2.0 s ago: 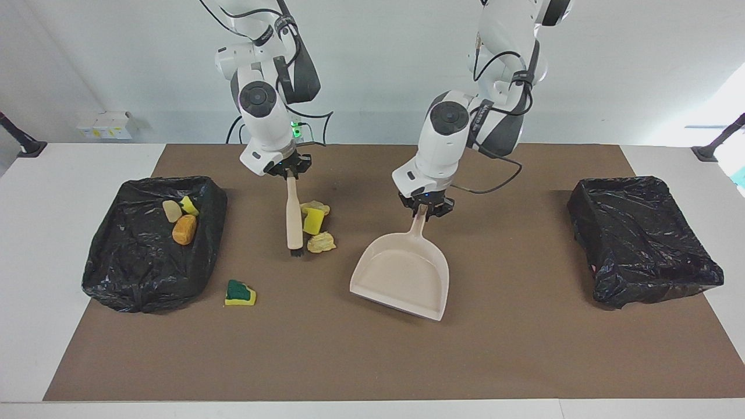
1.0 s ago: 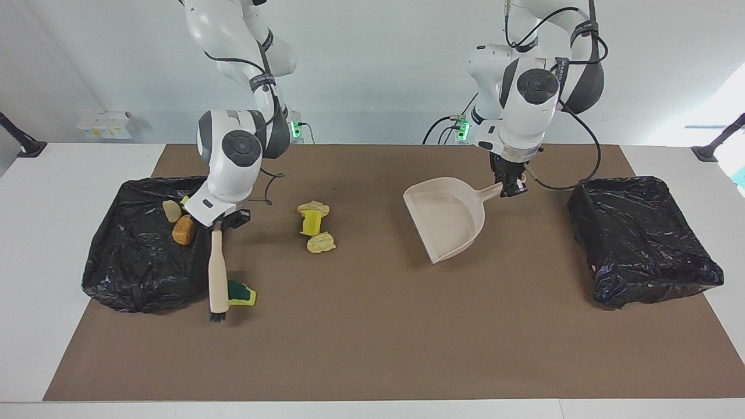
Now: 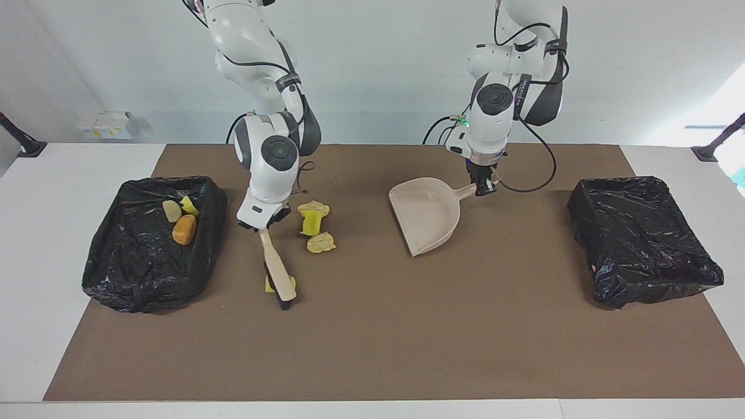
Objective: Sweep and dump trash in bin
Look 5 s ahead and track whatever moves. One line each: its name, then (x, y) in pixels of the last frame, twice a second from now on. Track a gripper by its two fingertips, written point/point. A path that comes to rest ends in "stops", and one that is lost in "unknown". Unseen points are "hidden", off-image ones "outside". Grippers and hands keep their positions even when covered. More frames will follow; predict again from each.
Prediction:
beige hand brush: (277, 270) (343, 245) (348, 233) (291, 227) (272, 220) (272, 207) (281, 209) (309, 223) (354, 226) (391, 206) (380, 196)
torn green and yellow sponge: (279, 283) (362, 256) (370, 243) (368, 242) (368, 242) (368, 242) (368, 242) (370, 242) (394, 241) (428, 225) (437, 228)
yellow sponge with green backing: (312, 222) (312, 228) (310, 232) (310, 232) (310, 232) (310, 232) (311, 232) (326, 233) (366, 234) (411, 216) (421, 218)
ridged bread piece: (314, 210) (315, 213) (314, 212) (313, 211) (313, 211) (313, 211) (314, 211) (322, 211) (356, 210) (378, 201) (381, 210)
oval bread piece: (321, 242) (327, 236) (328, 234) (328, 234) (328, 234) (328, 234) (329, 234) (341, 235) (377, 233) (403, 211) (409, 214)
robot's right gripper: (283, 223)/(291, 221) (317, 214)/(325, 209) (321, 194)/(328, 190) (278, 189)/(286, 186) (266, 180)/(274, 178) (276, 169)/(284, 169) (292, 177)/(300, 177) (316, 189)/(324, 190) (347, 189)/(356, 188) (376, 172)/(383, 169) (366, 156)/(374, 153)

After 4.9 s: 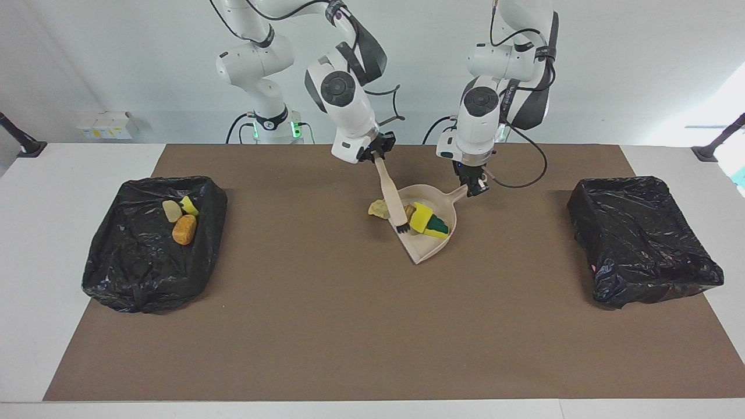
beige hand brush: (392, 196) (344, 196) (351, 201) (366, 200) (385, 196) (359, 194) (351, 186) (372, 167) (376, 164) stops
beige dustpan: (423, 220) (424, 222) (419, 217) (420, 217) (422, 218) (424, 222) (443, 232) (537, 234) (620, 227) (679, 205) (696, 205)
torn green and yellow sponge: (436, 228) (439, 229) (432, 225) (433, 226) (436, 228) (440, 231) (464, 237) (559, 237) (638, 228) (701, 210) (721, 210)
yellow sponge with green backing: (420, 218) (423, 220) (418, 214) (422, 213) (427, 211) (429, 215) (447, 226) (534, 231) (612, 223) (675, 199) (694, 201)
ridged bread piece: (381, 210) (382, 213) (383, 207) (394, 205) (411, 203) (411, 209) (424, 224) (505, 239) (582, 233) (640, 205) (658, 203)
oval bread piece: (409, 213) (409, 216) (406, 208) (412, 207) (421, 204) (423, 207) (438, 217) (516, 223) (592, 216) (654, 191) (676, 189)
robot's left gripper: (465, 189)/(471, 196) (465, 189)/(471, 196) (466, 190)/(471, 197) (467, 190)/(471, 197) (465, 189)/(471, 196) (463, 189)/(470, 195) (472, 194)/(482, 197) (532, 180)/(544, 182) (606, 170)/(619, 171) (683, 148)/(696, 151) (737, 145)/outside
robot's right gripper: (375, 161)/(383, 158) (334, 157)/(342, 156) (343, 168)/(350, 166) (383, 165)/(390, 163) (375, 162)/(382, 160) (339, 156)/(348, 156) (354, 142)/(362, 142) (364, 136)/(371, 136) (371, 135)/(378, 135) (369, 135)/(382, 134) (356, 126)/(385, 125)

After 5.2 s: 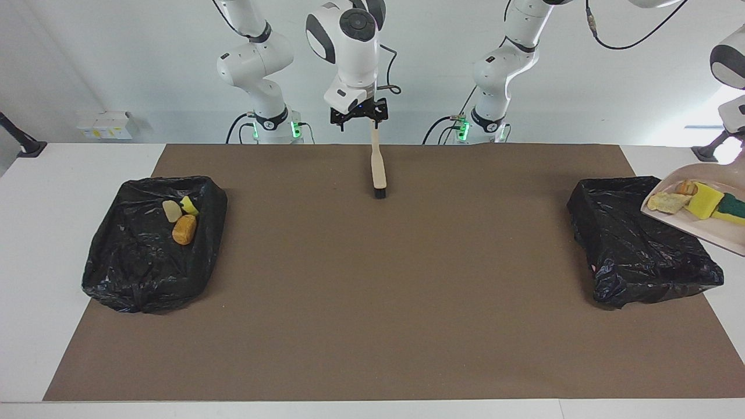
beige dustpan: (704, 205) (700, 206) (701, 202) (693, 195) (697, 179) (671, 186) (630, 198) (578, 210) (504, 230) (423, 253) (375, 261)
torn green and yellow sponge: (730, 210) (716, 216) (703, 213) (689, 208) (628, 199) (604, 199) hidden hidden hidden (603, 200) (603, 200)
yellow sponge with green backing: (703, 201) (679, 211) (658, 243) stops
ridged bread piece: (667, 203) (639, 224) (624, 232) (622, 233) (622, 233) (622, 233) hidden (622, 233) stops
oval bread piece: (687, 189) (657, 201) (642, 220) (640, 222) (640, 222) (640, 222) hidden (640, 222) stops
robot's left gripper: outside outside outside outside outside (739, 124)/outside (646, 137)/(660, 142) (531, 158)/(545, 160) (439, 188)/(451, 189) (388, 210)/(398, 210) (371, 211)/(382, 212)
robot's right gripper: (344, 129)/(375, 127) (299, 145)/(333, 137) (244, 154)/(281, 145) (198, 154)/(239, 148) (161, 147)/(203, 147) (166, 147)/(208, 148) stops

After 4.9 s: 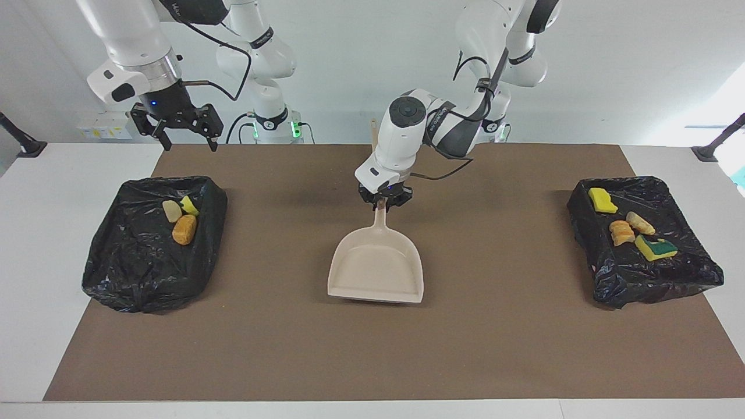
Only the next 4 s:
robot's left gripper: (373, 210)/(384, 211) (362, 216)/(372, 216) (362, 218)/(389, 218) (414, 217)/(447, 214) (483, 184)/(519, 184) (532, 164)/(569, 163) (566, 140)/(605, 139) (564, 130)/(603, 129) (564, 130)/(603, 130)

